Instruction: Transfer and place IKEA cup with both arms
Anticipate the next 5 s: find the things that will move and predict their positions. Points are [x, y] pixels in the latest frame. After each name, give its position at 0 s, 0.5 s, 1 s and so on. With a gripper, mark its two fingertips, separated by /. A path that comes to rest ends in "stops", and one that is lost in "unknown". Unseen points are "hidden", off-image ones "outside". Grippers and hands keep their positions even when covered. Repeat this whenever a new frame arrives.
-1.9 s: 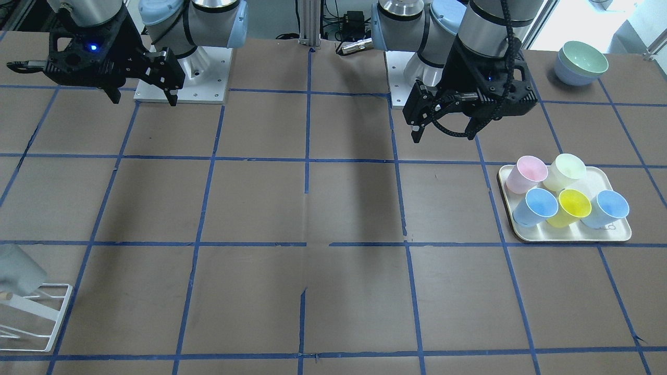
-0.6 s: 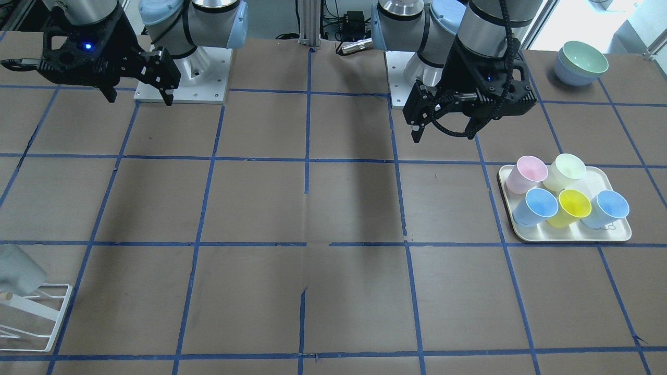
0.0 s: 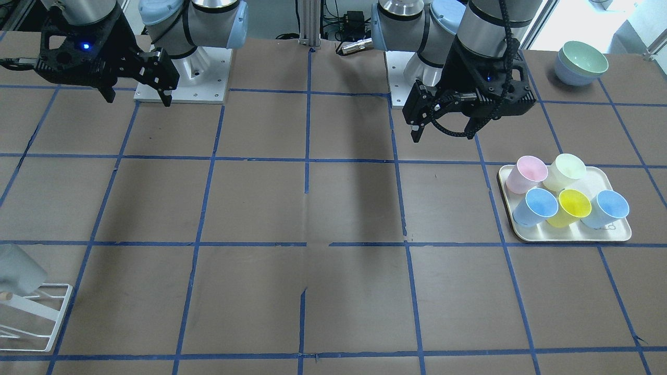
robot's right gripper: [168, 104]/[116, 100] [140, 111]/[88, 107] [83, 123]/[27, 126] [39, 152]/outside [19, 192]/outside [23, 223]/outside [30, 237]/outside [33, 245]/outside [39, 247]/outside [40, 247]/outside [34, 250]/outside

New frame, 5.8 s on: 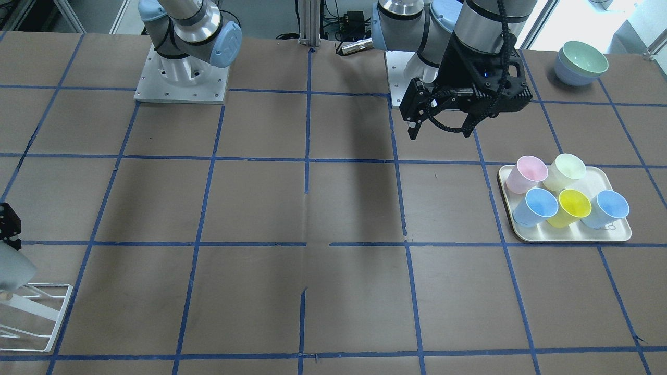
pale grey plastic cup: [10, 266] [5, 259] [39, 238] [96, 208] [154, 178] [213, 149] [273, 119] [291, 114] [302, 111] [308, 107] [315, 104]
robot's left gripper: [462, 135]/[414, 137] [460, 135]/[412, 137] [454, 137]/[407, 135] [460, 142]/[419, 131] [441, 149]/[411, 129] [389, 147]/[374, 121] [359, 131]/[353, 93] [338, 108]/[334, 56] [335, 104]/[330, 52] [335, 109]/[330, 62] [331, 109]/[326, 72]
robot's right gripper: [19, 243]/outside [9, 234]/outside [2, 221]/outside [22, 192]/outside [150, 157]/[123, 181] [240, 116]/[224, 149] [276, 88]/[267, 124] [295, 83]/[288, 117] [307, 80]/[299, 113] [310, 78]/[303, 110] [314, 75]/[306, 108]

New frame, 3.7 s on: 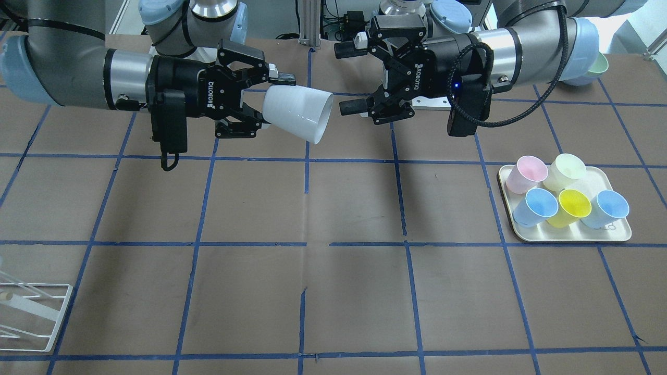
pale grey plastic cup: [298, 113] [305, 109] [311, 106] [316, 104] [319, 103] [320, 103] [321, 103] [322, 111] [331, 121] [385, 134] [490, 148]
robot's left gripper: [337, 105]/[332, 52] [335, 106]/[329, 56] [334, 110]/[329, 65] [328, 107]/[324, 81] [326, 109]/[323, 89] [326, 107]/[324, 92] [326, 104]/[325, 96] [326, 102]/[326, 98] [328, 102]/[327, 100] [370, 135]/[369, 134] [478, 156]/[477, 155]
robot's right gripper: [303, 82]/[296, 115] [308, 79]/[301, 112] [311, 77]/[304, 109] [316, 74]/[309, 107] [317, 74]/[309, 106] [317, 74]/[309, 106] [319, 73]/[312, 105] [314, 66]/[305, 112] [293, 78]/[284, 122] [238, 100]/[228, 136] [217, 119]/[190, 135]

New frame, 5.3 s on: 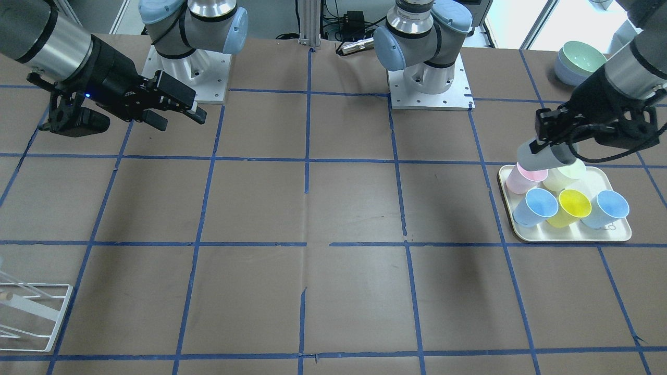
pale grey plastic cup: [544, 155] [608, 155] [629, 161] [622, 169] [612, 175] [601, 179] stops
robot's left gripper: [532, 151]/[530, 150] [604, 145]/[602, 144] [629, 158]/[627, 157] [613, 162]/[611, 161] [601, 168]/[600, 167] [602, 174]/[594, 168] [623, 170]/[592, 152] [620, 146]/[586, 129] [587, 118]/[546, 107] [516, 107]/[471, 105] [484, 119]/[437, 122]
robot's right gripper: [204, 120]/[169, 126] [191, 122]/[144, 114] [192, 117]/[147, 105] [187, 121]/[141, 112] [181, 121]/[135, 112] [178, 119]/[132, 110] [179, 116]/[132, 107] stops

